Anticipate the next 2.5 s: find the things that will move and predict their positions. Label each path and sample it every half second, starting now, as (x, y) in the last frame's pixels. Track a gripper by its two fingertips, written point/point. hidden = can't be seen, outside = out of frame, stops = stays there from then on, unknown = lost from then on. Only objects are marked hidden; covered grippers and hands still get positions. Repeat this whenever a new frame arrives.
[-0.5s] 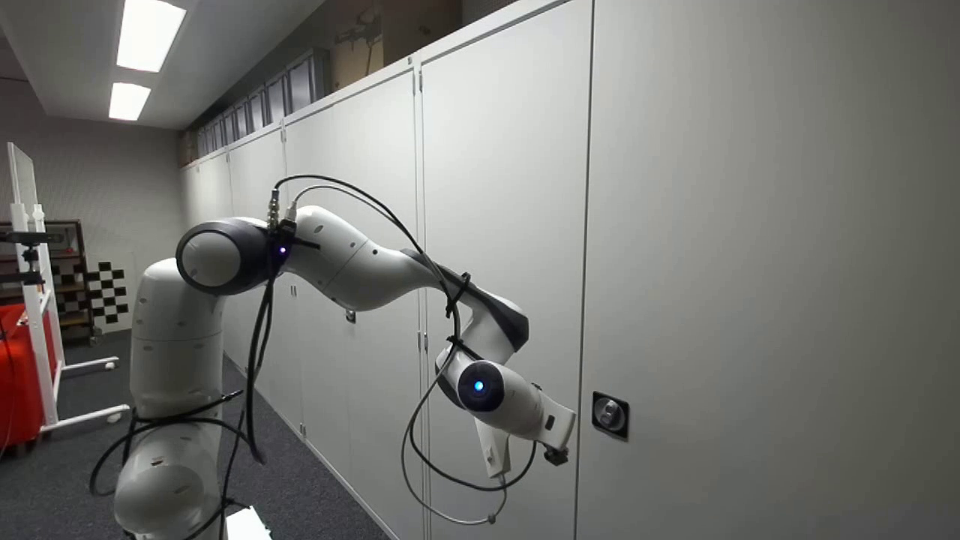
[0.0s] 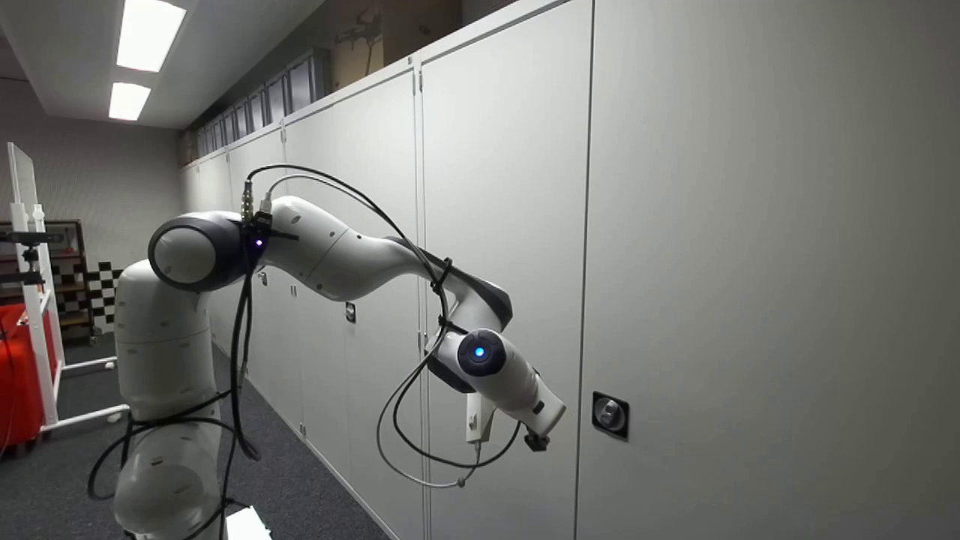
gripper: (545, 442)/(541, 399) (537, 423)/(543, 381) (530, 412)/(546, 373) (518, 399)/(542, 364) (495, 391)/(519, 356) (465, 405)/(485, 368)

